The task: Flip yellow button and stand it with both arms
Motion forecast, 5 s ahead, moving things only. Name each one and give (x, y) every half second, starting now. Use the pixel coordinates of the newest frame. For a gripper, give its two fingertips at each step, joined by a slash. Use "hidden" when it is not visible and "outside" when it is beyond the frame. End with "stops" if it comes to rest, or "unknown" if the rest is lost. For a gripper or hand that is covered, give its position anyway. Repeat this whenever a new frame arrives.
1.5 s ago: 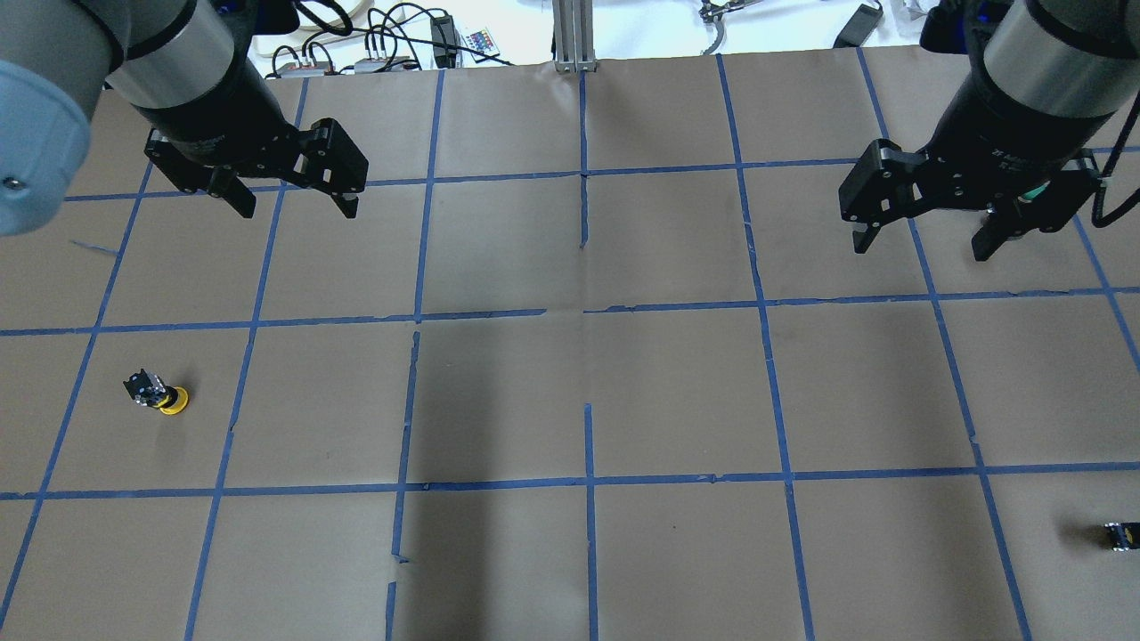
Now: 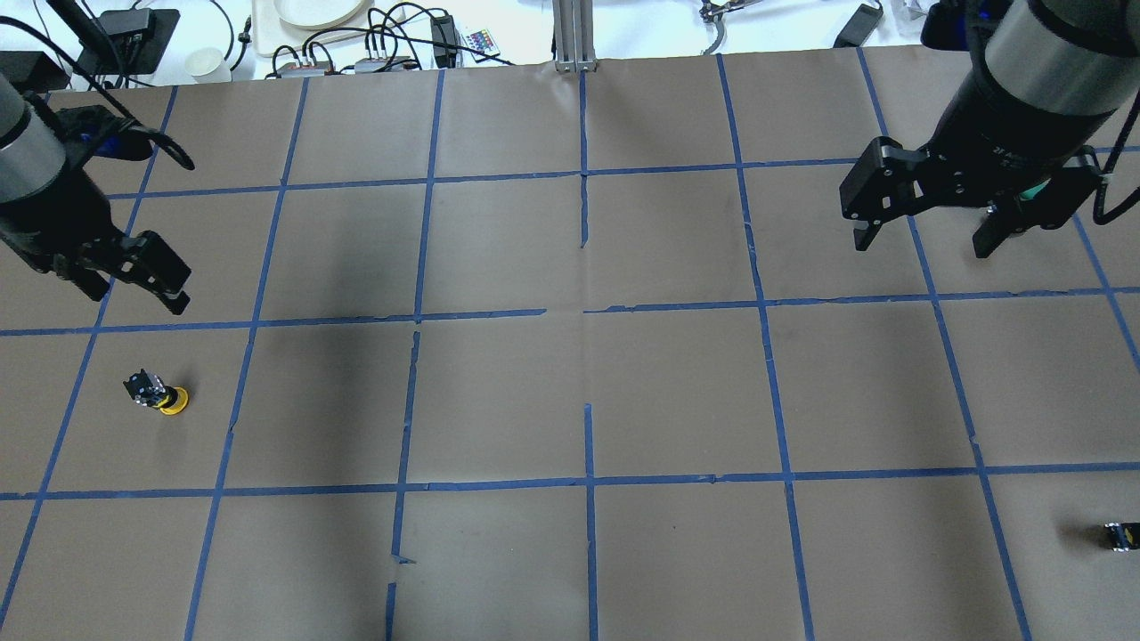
yellow push button: (157, 394) (157, 394) (157, 394) (157, 394) (157, 394) (157, 394) (163, 383) (201, 326) (302, 210) (431, 138) (530, 84)
robot's left gripper: (106, 294)/(183, 305) (73, 295)/(125, 322) (105, 322)/(137, 361) (130, 360)/(159, 402) (127, 362)/(155, 405) (129, 365)/(157, 407) (138, 376)/(151, 395) (172, 312)/(187, 330) (257, 194)/(274, 203) (408, 128)/(427, 124) (500, 79)/(516, 58)
robot's right gripper: (857, 240)/(964, 245) (860, 242)/(967, 248) (861, 245)/(969, 250) (860, 253)/(967, 259) (859, 258)/(967, 264) (857, 261)/(966, 267) (861, 257)/(969, 264) (863, 255)/(971, 264) (825, 229)/(920, 280) (785, 135)/(839, 228) (742, 49)/(763, 146)

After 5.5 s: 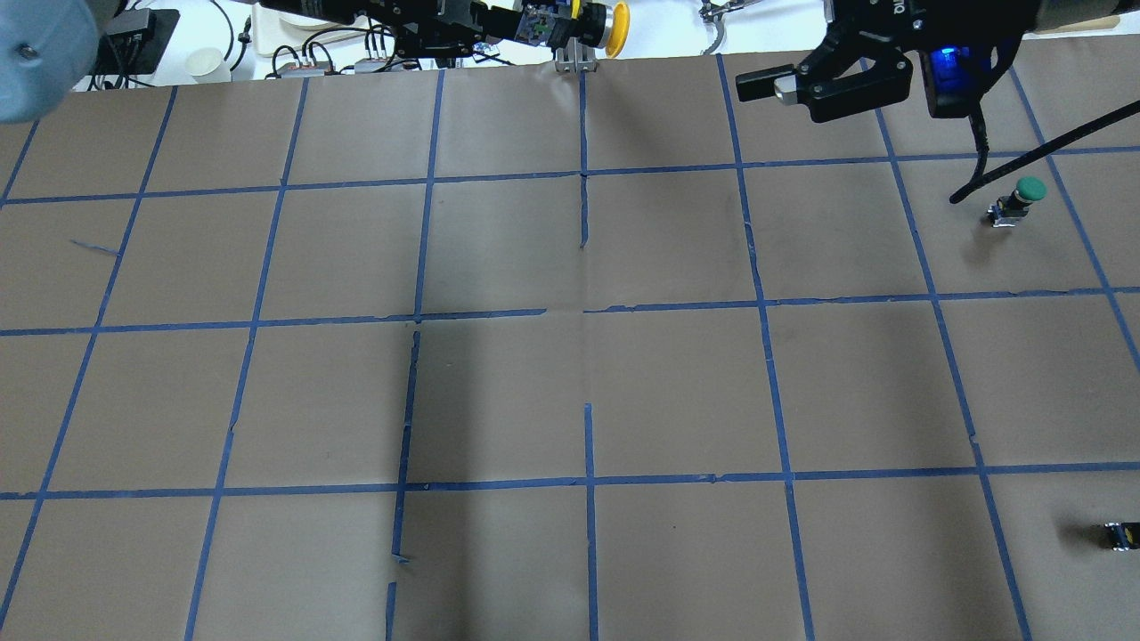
yellow push button: (574, 25) hidden hidden hidden hidden hidden hidden hidden hidden hidden (831, 164)
robot's left gripper: (541, 31)/outside outside outside outside outside outside outside outside (545, 6)/outside (451, 92)/(510, 25) (341, 155)/(423, 134)
robot's right gripper: outside/(731, 88) outside/(695, 49) outside/(672, 28) outside/(670, 4) outside outside outside outside outside outside/(768, 39) (826, 150)/(847, 189)

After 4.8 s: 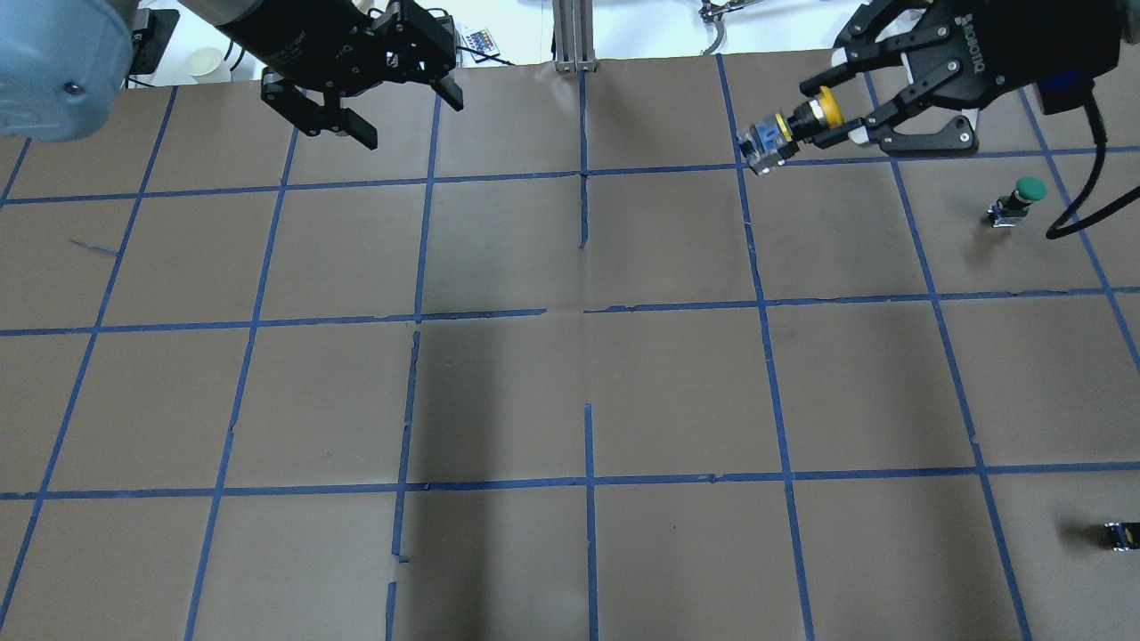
yellow push button: (791, 130) (908, 228) (997, 276) (1053, 292) (1076, 307) (1072, 320) (1068, 334) (1071, 347) (1069, 349) (1063, 351) (1060, 353)
robot's left gripper: (378, 139)/(454, 104) (284, 170)/(370, 164) (258, 183)/(345, 186) stops
robot's right gripper: (798, 101)/(811, 144) (892, 220)/(927, 241) (988, 261)/(1020, 256) (1048, 297)/(1063, 274) (1079, 306)/(1082, 277) (1081, 327)/(1080, 299) (1068, 341)/(1064, 314) (1074, 352)/(1069, 325) (1074, 355)/(1068, 328) (1069, 356)/(1063, 329) (1074, 363)/(1064, 315)

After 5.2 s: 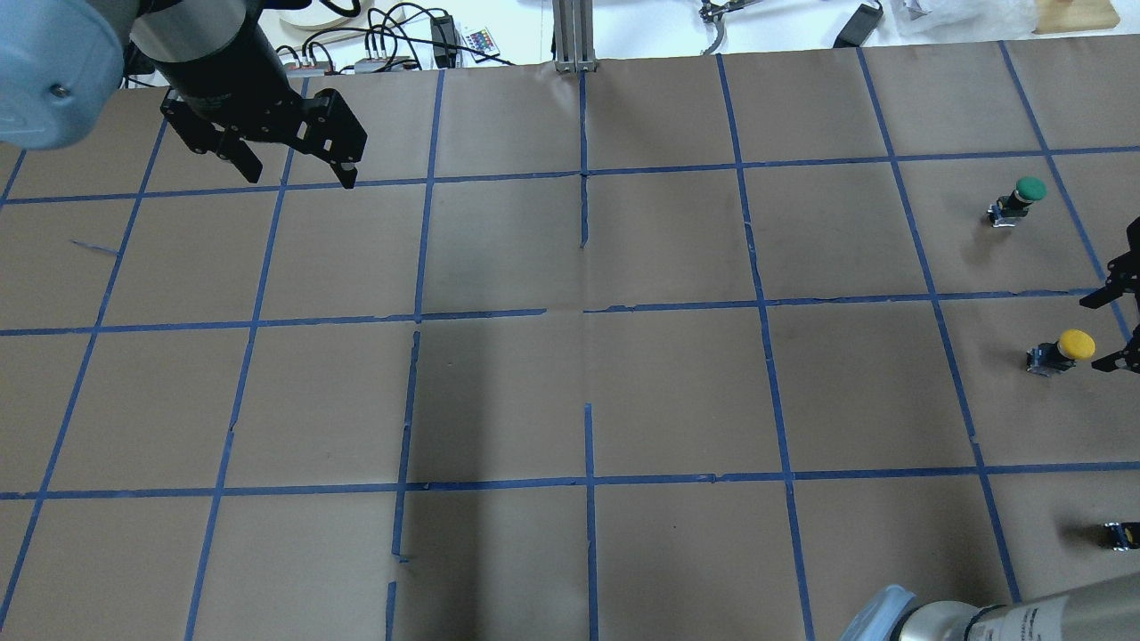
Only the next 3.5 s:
robot's right gripper: (1087, 358)/(1076, 303) (1113, 341)/(1117, 281) (1029, 295)/(1082, 260) (908, 297)/(1000, 305) (897, 269)/(1005, 290) (839, 267)/(943, 281) (825, 278)/(931, 290) (827, 278)/(933, 290)

